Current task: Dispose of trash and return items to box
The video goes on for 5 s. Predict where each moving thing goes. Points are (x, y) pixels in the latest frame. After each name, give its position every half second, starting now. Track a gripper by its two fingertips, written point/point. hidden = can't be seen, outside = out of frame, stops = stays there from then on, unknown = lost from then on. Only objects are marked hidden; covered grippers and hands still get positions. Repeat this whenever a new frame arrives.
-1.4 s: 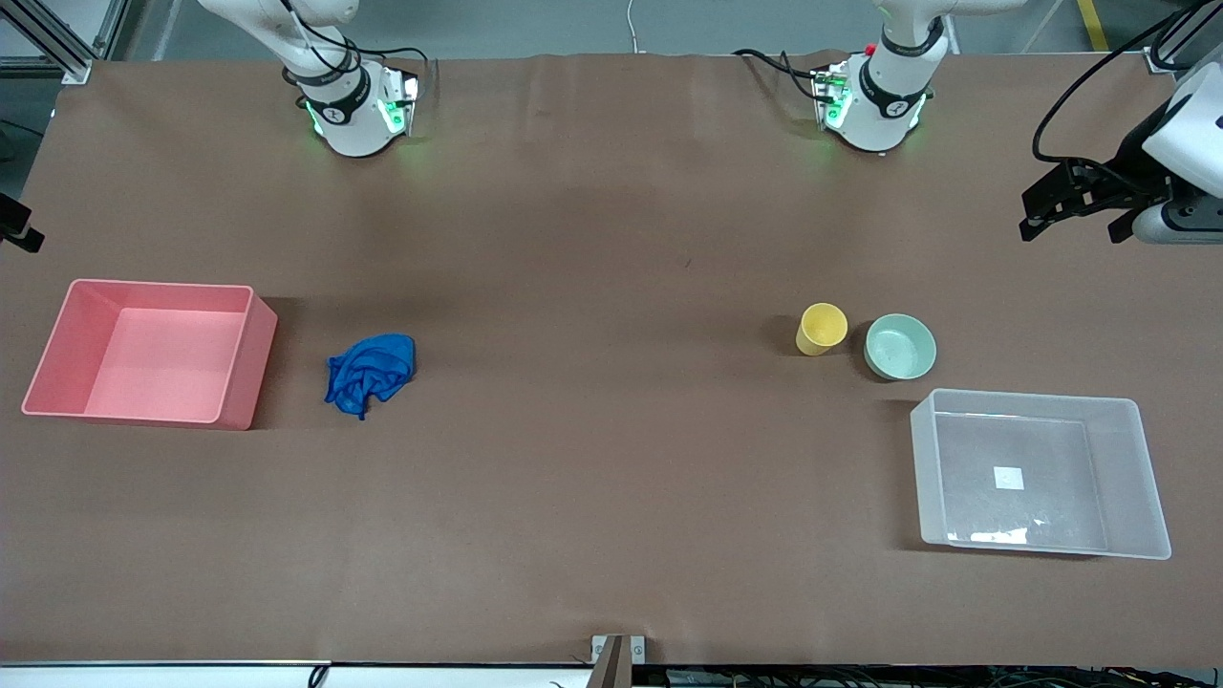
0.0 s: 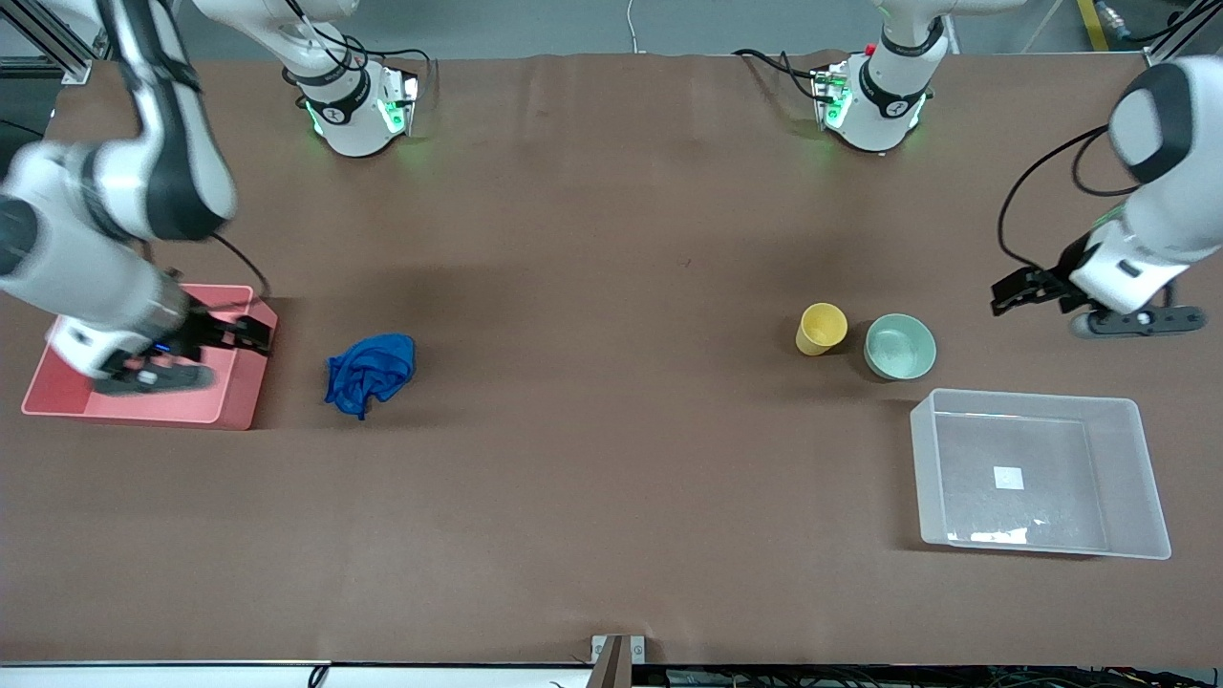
blue cloth: (371, 373) (371, 373) (371, 373) (371, 373) (259, 346) (172, 333) (167, 339) (192, 346) (193, 351) stops
mint green bowl: (900, 348) (901, 348) (901, 349) (902, 350) (937, 352) (983, 397) (1002, 456) (995, 473) stops
robot's left gripper: (996, 311)/(1058, 309) (938, 329)/(990, 328) (919, 353)/(964, 353) (921, 358)/(930, 358) (944, 346)/(946, 346) (1021, 399)/(1023, 399) (1032, 465)/(1034, 465) (1019, 478)/(1024, 478) (1039, 489)/(1080, 490) (1013, 393)/(1077, 400) (886, 336)/(943, 345)
robot's right gripper: (203, 356)/(265, 350) (323, 384)/(374, 378) (334, 381)/(378, 376) (350, 382)/(360, 382) (279, 363)/(289, 363) (101, 335)/(110, 335) (150, 349)/(158, 349) (148, 355)/(178, 356) (96, 352)/(156, 361) (50, 270)/(123, 285) outside/(58, 234)

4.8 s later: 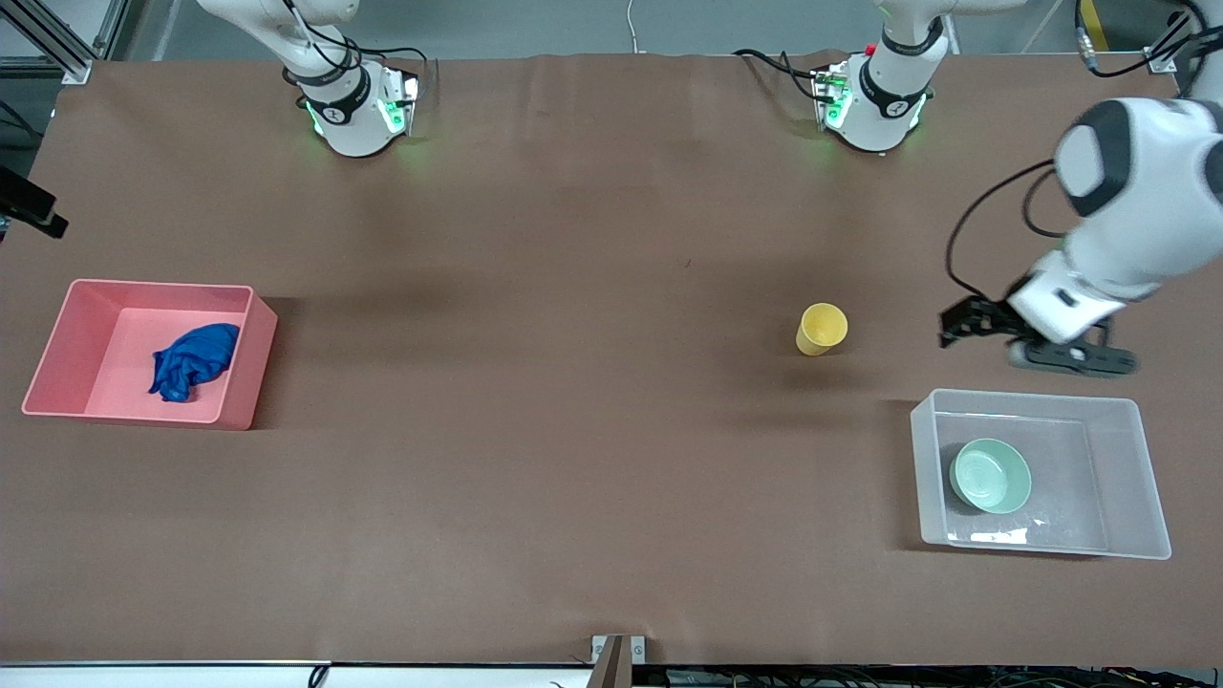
yellow cup: (822, 329) (822, 329) (822, 329) (847, 346) (919, 393) (983, 437) (989, 445) (995, 454) (1001, 462) stops
robot's left gripper: (939, 343)/(1000, 351) (846, 335)/(897, 345) (823, 327)/(862, 337) (836, 338)/(841, 339) (880, 361)/(882, 362) (1015, 449)/(1017, 450) (1024, 463)/(1026, 463) (1022, 470)/(1059, 475) (1066, 420)/(1135, 431) (1019, 310)/(1094, 321) (1062, 231)/(1149, 238)
robot's right gripper: outside/(58, 230) (1, 237)/(79, 246) (11, 237)/(86, 246) (12, 239)/(88, 247) (15, 240)/(90, 247) (16, 239)/(92, 247) (16, 239)/(92, 246) (16, 238)/(91, 246) (14, 239)/(90, 247) outside/(77, 253) (1, 243)/(81, 252)

